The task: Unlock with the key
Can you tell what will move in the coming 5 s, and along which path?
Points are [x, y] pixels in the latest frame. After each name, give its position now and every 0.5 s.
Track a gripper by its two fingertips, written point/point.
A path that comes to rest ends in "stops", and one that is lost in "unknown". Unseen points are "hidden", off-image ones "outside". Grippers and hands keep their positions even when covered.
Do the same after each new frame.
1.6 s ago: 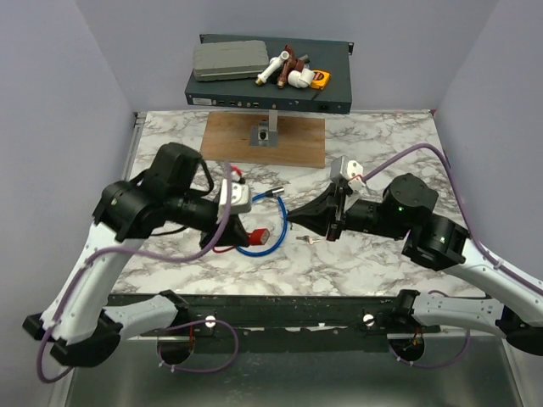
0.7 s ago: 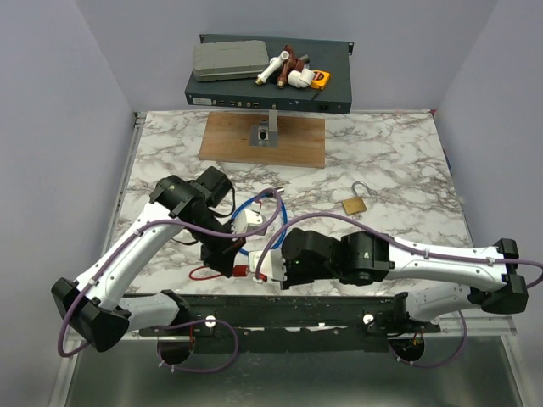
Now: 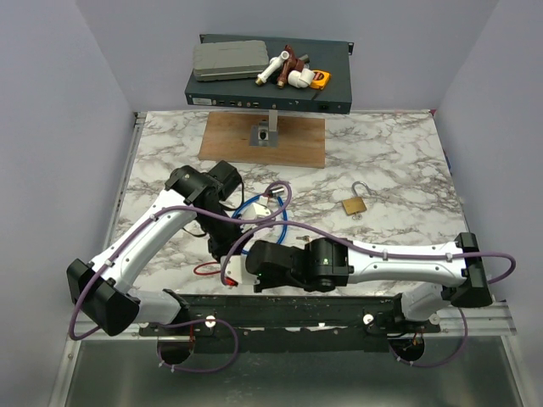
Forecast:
robot's right gripper: [267, 265]/[267, 265] [260, 263]/[260, 263] [259, 266]/[259, 266] [256, 265]/[256, 265] [255, 265]/[255, 265] [255, 267]/[255, 267] [259, 267]/[259, 267] [255, 262]/[255, 262] stops

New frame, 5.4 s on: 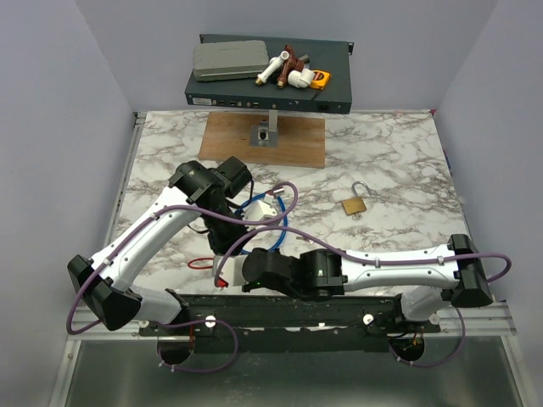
red padlock with cable loop: [216, 262] [218, 256] [223, 253] [228, 247] [230, 245] [229, 245] [228, 245] [227, 244] [227, 243] [227, 245] [228, 249]
robot's left gripper: [234, 265]/[234, 266] [236, 259]/[236, 260] [240, 257]/[240, 258] [244, 250]/[244, 251] [244, 244]/[244, 244] [239, 245]/[239, 246] [238, 245]/[239, 245] [238, 244]/[238, 244] [238, 244]/[238, 245] [238, 246]/[239, 246] [238, 249]/[239, 250]
robot's right gripper: [251, 258]/[251, 258] [251, 258]/[251, 258] [254, 257]/[254, 257] [251, 261]/[254, 248] [259, 257]/[265, 239] [274, 292]/[279, 278] [269, 311]/[276, 296] [264, 316]/[278, 300] [261, 307]/[274, 298] [261, 303]/[270, 298] [269, 295]/[269, 295]

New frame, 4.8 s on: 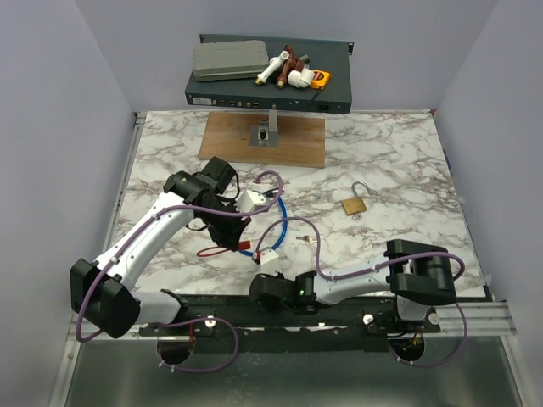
red padlock with cable loop: [226, 248] [230, 250] [235, 248] [239, 246] stops
robot's left gripper: [237, 249]/[237, 249] [241, 249]/[242, 250] [246, 249]/[246, 250] stops
robot's right gripper: [263, 296]/[265, 295] [274, 295]/[274, 295] [288, 276]/[290, 276] [284, 296]/[296, 289] [270, 302]/[284, 296] [275, 305]/[288, 301] [275, 303]/[288, 300] [286, 298]/[303, 296] [285, 298]/[301, 296] [287, 297]/[292, 296] [286, 297]/[286, 297]

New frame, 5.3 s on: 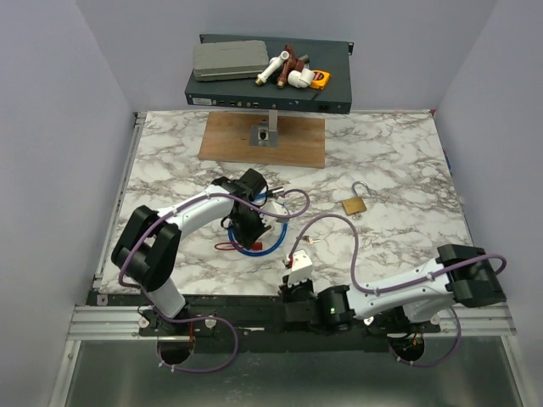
small silver key: [280, 293] [287, 280] [281, 271] hidden hidden hidden hidden [255, 265] [257, 262] hidden hidden
robot's left gripper: [251, 248]/[251, 249] [252, 234]/[260, 256] [256, 227]/[254, 259] [259, 252]/[244, 282] [251, 274]/[244, 287] [249, 282]/[248, 284] [252, 286]/[251, 288] [258, 286]/[257, 289] [260, 264]/[259, 266] stops
robot's right gripper: [284, 290]/[284, 290] [291, 276]/[291, 276] [287, 267]/[287, 267] [254, 272]/[254, 272] [250, 269]/[250, 269] [250, 268]/[250, 268] [244, 266]/[244, 266] [241, 263]/[255, 246] [264, 266]/[277, 245] [243, 276]/[254, 259] [250, 262]/[251, 261]

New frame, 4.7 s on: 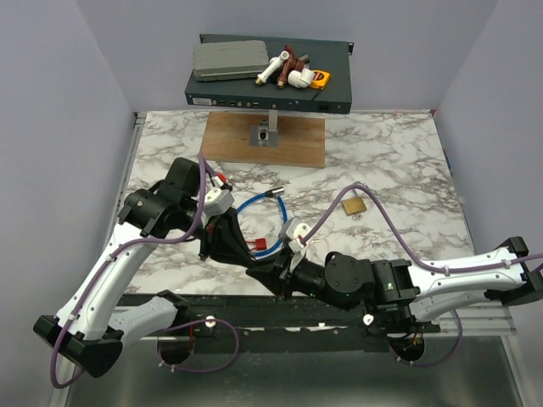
small silver key: hidden hidden [252, 286] [250, 269] [249, 263] hidden hidden hidden hidden [256, 255] [252, 250]
robot's left gripper: [257, 264]/[256, 266] [260, 257]/[255, 264] [264, 237]/[259, 252] [256, 215]/[256, 239] [214, 215]/[226, 230] [210, 221]/[223, 238] [209, 227]/[222, 246] [209, 227]/[222, 245] [210, 227]/[222, 245] [224, 234]/[226, 264] [243, 234]/[237, 265]
robot's right gripper: [249, 264]/[251, 261] [250, 262]/[251, 261] [260, 258]/[260, 258] [268, 264]/[274, 256] [252, 277]/[263, 267] [242, 269]/[254, 261] [244, 261]/[249, 257] [263, 260]/[263, 260] [269, 258]/[269, 258] [261, 254]/[261, 254] [255, 249]/[255, 249]

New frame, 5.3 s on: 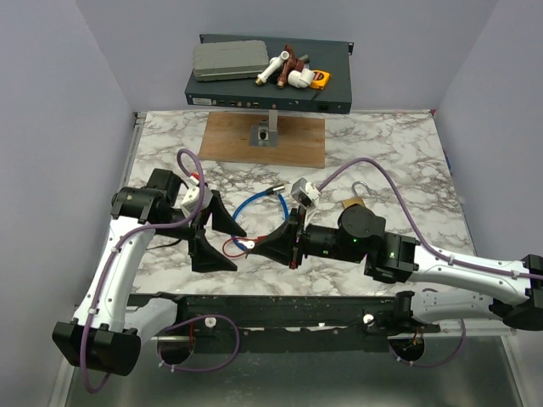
small silver key: [247, 247] [246, 243] [245, 239] [243, 235] [242, 230] [252, 215] [255, 204] [253, 199] [252, 194] stops
robot's left gripper: [246, 235]/[238, 266] [246, 243]/[238, 267] [246, 243]/[238, 264] [241, 254]/[238, 266] [234, 239]/[233, 275] [211, 203]/[227, 238] [215, 193]/[233, 222] [225, 187]/[240, 216] [233, 187]/[245, 212] [237, 189]/[246, 206] [240, 192]/[244, 199]
robot's right gripper: [251, 247]/[251, 247] [251, 241]/[251, 241] [251, 240]/[251, 240] [245, 239]/[245, 239] [246, 231]/[246, 231] [257, 216]/[257, 216] [257, 206]/[257, 206] [256, 201]/[256, 201] [253, 198]/[253, 198] stops

